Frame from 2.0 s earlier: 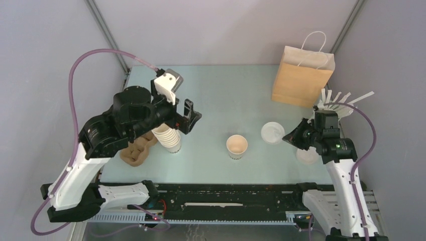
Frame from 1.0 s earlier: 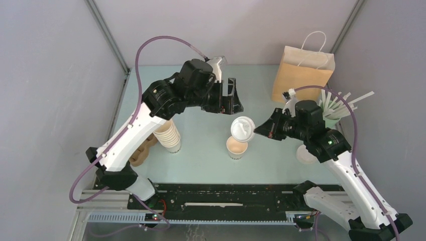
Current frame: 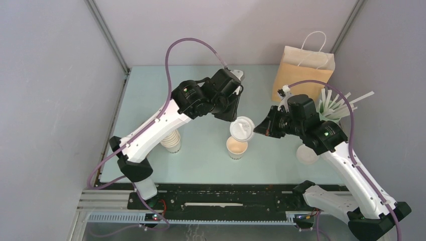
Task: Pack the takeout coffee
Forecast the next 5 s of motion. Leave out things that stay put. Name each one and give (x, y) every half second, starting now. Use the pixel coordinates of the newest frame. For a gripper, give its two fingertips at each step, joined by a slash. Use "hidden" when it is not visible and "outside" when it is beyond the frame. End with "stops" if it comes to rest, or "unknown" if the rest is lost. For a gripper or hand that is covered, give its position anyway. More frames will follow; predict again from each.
white plastic cup lid: (242, 128) (242, 129) (243, 117) (244, 101) (249, 81) (248, 77) stops
robot's left gripper: (232, 116)/(236, 117) (234, 120)/(235, 120) (235, 119)/(235, 119) (232, 97)/(232, 97) (245, 81)/(245, 81) stops
robot's right gripper: (254, 130)/(254, 130) (254, 130)/(254, 130) (255, 131)/(256, 131) (261, 118)/(274, 119) (258, 101)/(261, 105) (253, 84)/(250, 89) (253, 82)/(248, 83) stops

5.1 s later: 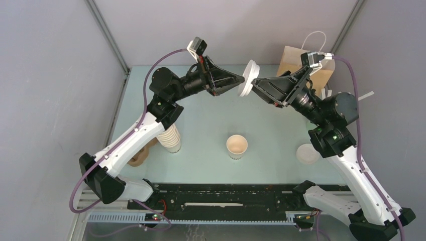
white plastic cup lid: (249, 78) (248, 78) (248, 78) (249, 80) (254, 90) (245, 120) (236, 143) stops
robot's left gripper: (244, 79)/(244, 79) (244, 79)/(244, 79) (244, 79)/(244, 79) (245, 80)/(245, 80) (234, 92)/(234, 85) (179, 104)/(189, 99) (174, 110)/(187, 106) stops
robot's right gripper: (253, 80)/(247, 82) (254, 77)/(247, 80) (254, 76)/(247, 79) (252, 76)/(246, 79) (252, 79)/(250, 83) (241, 119)/(255, 120) (228, 143)/(244, 137) stops

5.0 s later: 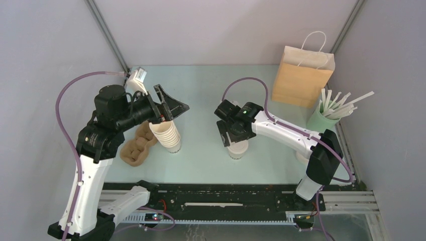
robot's left gripper: (174, 109)/(188, 106) (174, 109)/(188, 106) (188, 114)/(202, 113) (218, 129)/(228, 129) (224, 139)/(234, 138) (227, 141)/(232, 141) stops
robot's right gripper: (230, 144)/(246, 138) (230, 145)/(248, 139) (235, 136)/(254, 133) (247, 141)/(255, 146) (244, 136)/(249, 141) (243, 138)/(248, 143) (243, 139)/(248, 146) (243, 143)/(249, 149) (242, 144)/(248, 151) (238, 152)/(244, 157) (240, 147)/(246, 154)

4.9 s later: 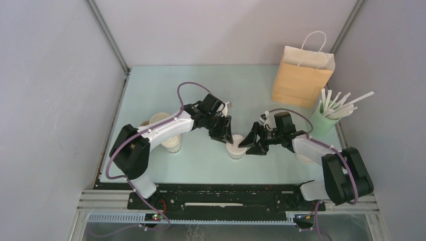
white plastic cup lid: (236, 144) (236, 145) (236, 146) (236, 146) (236, 146) (236, 146) (239, 144) (249, 139) (267, 133) (285, 133) (286, 133)
white paper coffee cup: (236, 146) (236, 148) (236, 148) (236, 148) (236, 148) (236, 148) (238, 147) (248, 142) (266, 136) (284, 136) (286, 136)
robot's left gripper: (227, 143)/(232, 143) (227, 144)/(232, 145) (221, 139)/(232, 140) (205, 124)/(221, 126) (170, 113)/(189, 114) (169, 114)/(188, 115) (167, 115)/(185, 116) (168, 114)/(187, 115) (170, 113)/(189, 114) (176, 108)/(195, 110) (175, 108)/(194, 110)
robot's right gripper: (239, 146)/(246, 152) (244, 143)/(250, 149) (245, 143)/(250, 149) (243, 131)/(254, 136) (230, 146)/(248, 140) (225, 145)/(242, 137) (226, 146)/(243, 138) (226, 147)/(241, 139) (258, 131)/(274, 130) (279, 129)/(296, 131) (280, 128)/(297, 130)

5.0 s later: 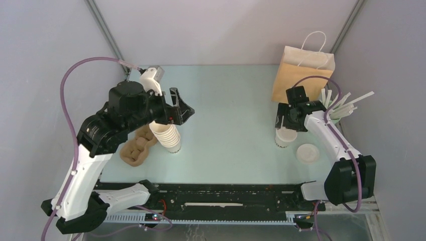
brown paper bag with handles: (302, 77) (302, 77) (302, 77) (302, 77) (302, 76) (302, 76) (302, 76) (302, 76) (298, 79) (276, 91) (247, 98)
robot's left gripper: (174, 108)/(193, 110) (178, 108)/(196, 109) (182, 104)/(200, 106) (178, 102)/(196, 104) (169, 103)/(187, 105) (169, 103)/(188, 105) (170, 101)/(191, 103) (172, 99)/(192, 100) (171, 98)/(191, 100) (166, 97)/(187, 97) (156, 101)/(177, 98)
robot's right gripper: (280, 128)/(297, 130) (278, 129)/(297, 132) (283, 113)/(303, 118) (314, 66)/(320, 84) (320, 57)/(320, 75) (321, 44)/(325, 56) (326, 50)/(331, 62) (324, 47)/(330, 57) (303, 55)/(303, 55) (259, 62)/(259, 62) (241, 65)/(246, 68)

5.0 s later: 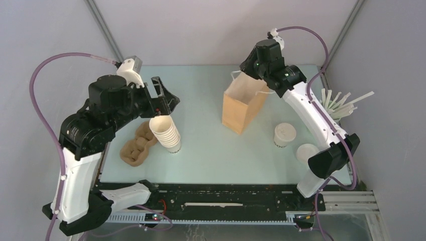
brown pulp cup carrier: (139, 144) (139, 144) (139, 144) (139, 144) (139, 144) (139, 144) (139, 144) (138, 143) (131, 130) (119, 106) (153, 75)
robot's left gripper: (157, 100)/(178, 98) (125, 108)/(143, 96) (131, 145)/(140, 136) (137, 147)/(144, 137) (139, 146)/(143, 139) (138, 145)/(142, 139) (136, 148)/(144, 139) (137, 147)/(142, 141) (131, 139)/(136, 133) (117, 114)/(120, 106) (145, 81)/(149, 75)
robot's right gripper: (242, 65)/(246, 68) (234, 62)/(251, 65) (255, 105)/(270, 105) (265, 107)/(279, 108) (265, 108)/(279, 109) (265, 108)/(279, 109) (265, 108)/(279, 109) (265, 108)/(279, 109) (264, 109)/(278, 110) (267, 102)/(280, 109) (260, 78)/(266, 90)

